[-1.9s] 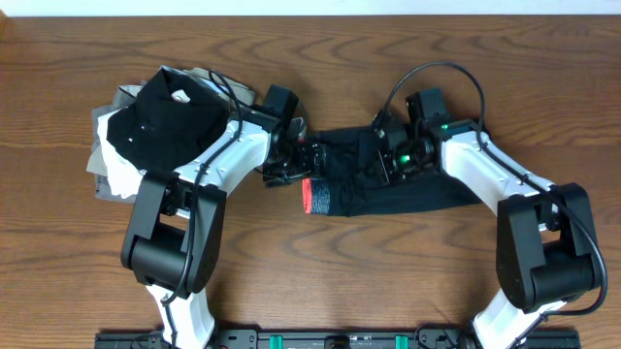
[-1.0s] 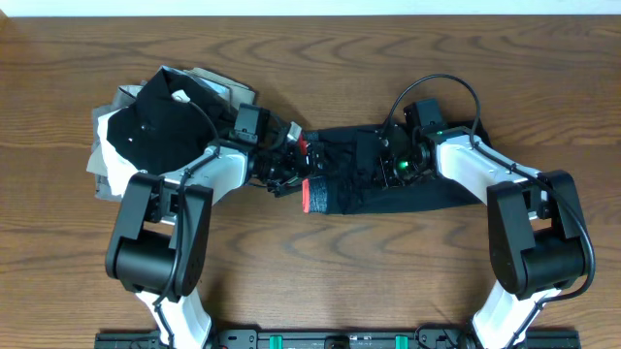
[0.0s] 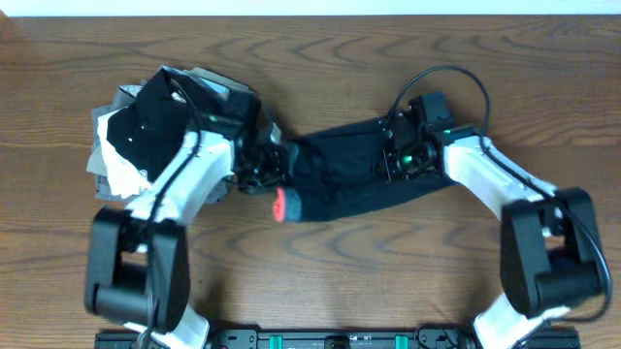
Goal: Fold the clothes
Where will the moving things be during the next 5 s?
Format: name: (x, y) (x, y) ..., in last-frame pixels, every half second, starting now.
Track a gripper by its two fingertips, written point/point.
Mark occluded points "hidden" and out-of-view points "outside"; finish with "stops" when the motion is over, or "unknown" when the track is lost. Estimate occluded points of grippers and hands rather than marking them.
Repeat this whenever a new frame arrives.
black shorts with grey and red waistband: (361, 171) (335, 146) (349, 151) (356, 152) (361, 152) (362, 150) (362, 148) (362, 145) (366, 144) (370, 145) (334, 119)
robot's left gripper: (286, 183)/(288, 182) (281, 134)/(282, 134) (328, 144)/(330, 145) (343, 148)/(344, 149) (365, 129)/(366, 129) (351, 151)/(393, 162) (300, 128)/(325, 130) (288, 151)/(328, 153) (318, 138)/(355, 137) (346, 146)/(352, 146) (336, 125)/(338, 125)
robot's right gripper: (377, 167)/(377, 167) (408, 128)/(409, 128) (419, 138)/(421, 138) (405, 147)/(405, 147) (401, 151)/(401, 151) (409, 154)/(413, 156) (410, 123)/(410, 123) (376, 154)/(376, 154) (384, 154)/(385, 154) (385, 154)/(386, 154) (422, 136)/(423, 136)

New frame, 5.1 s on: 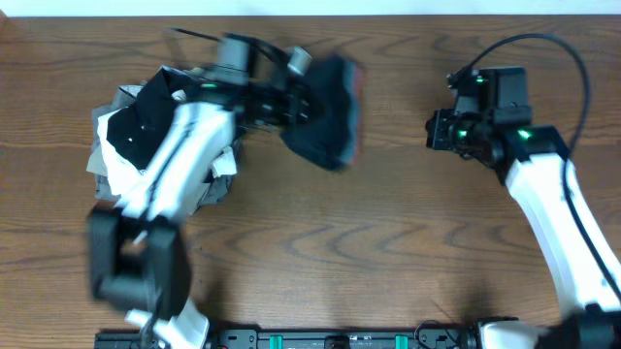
black shorts with grey and red waistband: (325, 112) (268, 117) (212, 122) (191, 126) stops
robot's left gripper: (319, 107)/(321, 107) (189, 120)/(191, 119) (115, 149)/(150, 128) (96, 116)/(155, 113) (95, 151)/(170, 162) stops
robot's right gripper: (428, 124)/(428, 125) (429, 122)/(429, 122) (412, 136)/(414, 136) (415, 110)/(444, 104) (408, 118)/(459, 105) (406, 119)/(456, 105) (444, 126)/(508, 106) (457, 178)/(521, 165) (436, 195)/(490, 185) (432, 200)/(484, 191) (432, 200)/(484, 191)

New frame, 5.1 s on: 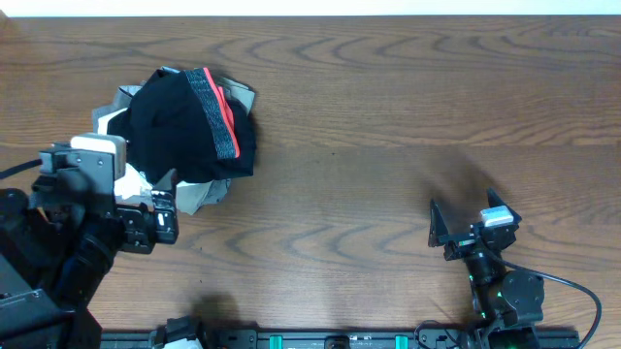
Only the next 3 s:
robot's left gripper: (98, 159)/(172, 169) (144, 115)/(214, 139) (171, 170)/(231, 187) (183, 181)/(238, 195) (183, 190)/(235, 202) stops

